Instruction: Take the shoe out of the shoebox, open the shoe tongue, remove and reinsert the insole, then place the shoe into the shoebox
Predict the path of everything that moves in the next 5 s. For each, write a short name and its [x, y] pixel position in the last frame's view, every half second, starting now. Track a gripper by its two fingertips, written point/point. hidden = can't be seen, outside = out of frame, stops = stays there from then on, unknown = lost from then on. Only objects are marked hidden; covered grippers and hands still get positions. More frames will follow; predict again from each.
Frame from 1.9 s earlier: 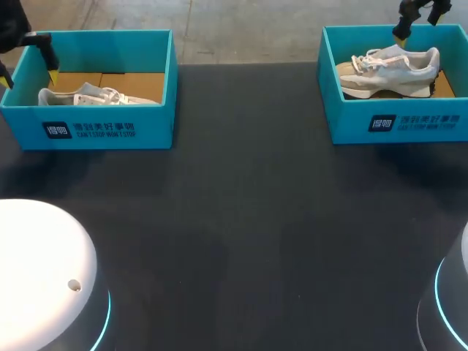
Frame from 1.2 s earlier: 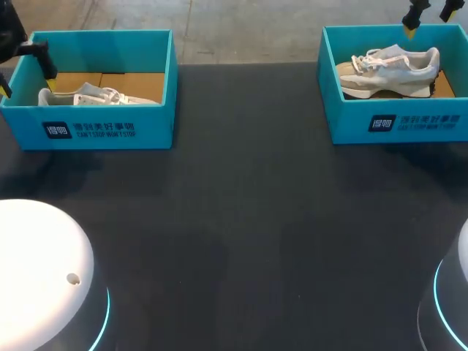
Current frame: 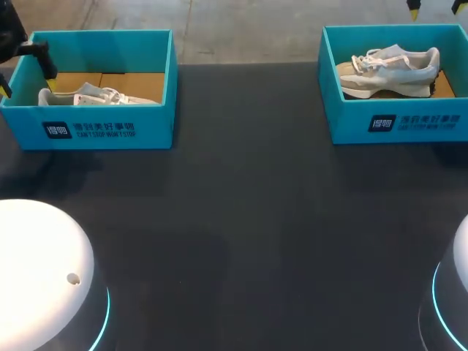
robot's right gripper: [415, 18]/[452, 13] [429, 24]/[465, 20] [428, 40]/[463, 37] [424, 40]/[458, 38] [431, 43]/[465, 42] [424, 58]/[457, 56] [425, 65]/[449, 63] [427, 68]/[444, 67] [424, 75]/[441, 74] [431, 78]/[439, 78] [434, 76]/[441, 76]

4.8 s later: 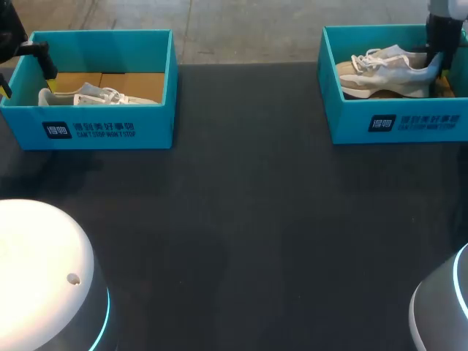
white and beige sneaker: [390, 75] [398, 58] [405, 38] [411, 16] [413, 7] [413, 7] [398, 8] [383, 23] [369, 40] [355, 57] [335, 84]
robot's right gripper: [432, 79]/[439, 78] [442, 63]/[448, 62] [456, 37]/[462, 37] outside outside outside [460, 2]/[467, 1] [451, 10]/[459, 9] [442, 28]/[450, 27] [423, 52]/[432, 51] [405, 78]/[414, 77]

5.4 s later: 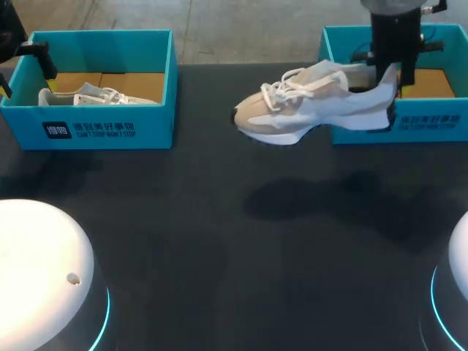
white and beige sneaker: [318, 104] [301, 136] [295, 135] [281, 142] [252, 173] [239, 190] [238, 204] [238, 214] stops
robot's right gripper: [389, 99]/[398, 98] [373, 121]/[381, 120] [369, 121]/[378, 119] [353, 132]/[361, 131] [322, 164]/[330, 163] [309, 185]/[316, 184] [305, 205]/[312, 205] [302, 213]/[309, 213] [283, 211]/[312, 210] [279, 200]/[319, 191] [281, 194]/[317, 175]

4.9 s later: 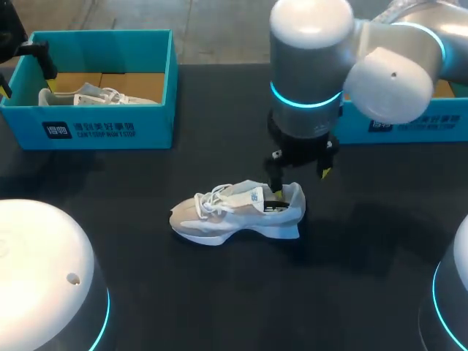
robot's right gripper: [281, 193]/[318, 177] [288, 197]/[312, 169] [292, 201]/[308, 168] [298, 199]/[310, 167] [324, 197]/[330, 164] [341, 209]/[341, 175] [342, 209]/[342, 176] [355, 219]/[353, 187] [356, 223]/[355, 190] stops

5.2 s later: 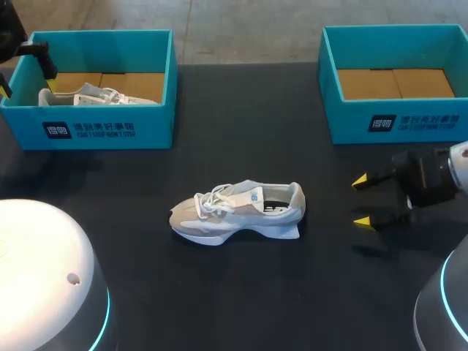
robot's left gripper: [51, 91]/[11, 96] [51, 91]/[11, 96] [51, 91]/[11, 96] [51, 91]/[11, 96] [51, 91]/[11, 96] [51, 91]/[11, 96] [51, 91]/[11, 96] [51, 91]/[11, 96] [55, 93]/[15, 100] [73, 90]/[35, 107] [86, 95]/[51, 116]
robot's right gripper: [356, 223]/[355, 190] [350, 225]/[350, 192] [322, 227]/[324, 195] [304, 223]/[306, 191] [291, 227]/[294, 197] [286, 231]/[289, 201] [284, 231]/[286, 204] stops

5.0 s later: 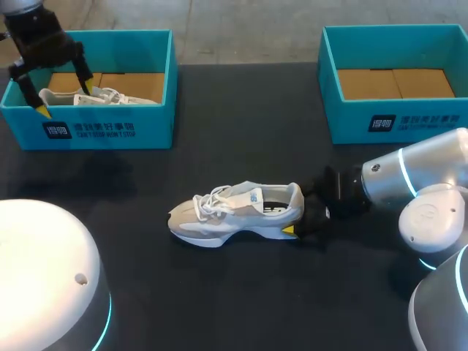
robot's left gripper: [86, 95]/[51, 116] [105, 93]/[86, 121] [129, 108]/[127, 140] [137, 114]/[135, 146] [135, 112]/[139, 144] [152, 112]/[176, 136] [168, 141]/[207, 154] [183, 165]/[224, 175] [209, 175]/[248, 186] [211, 175]/[251, 185] [223, 187]/[263, 195]

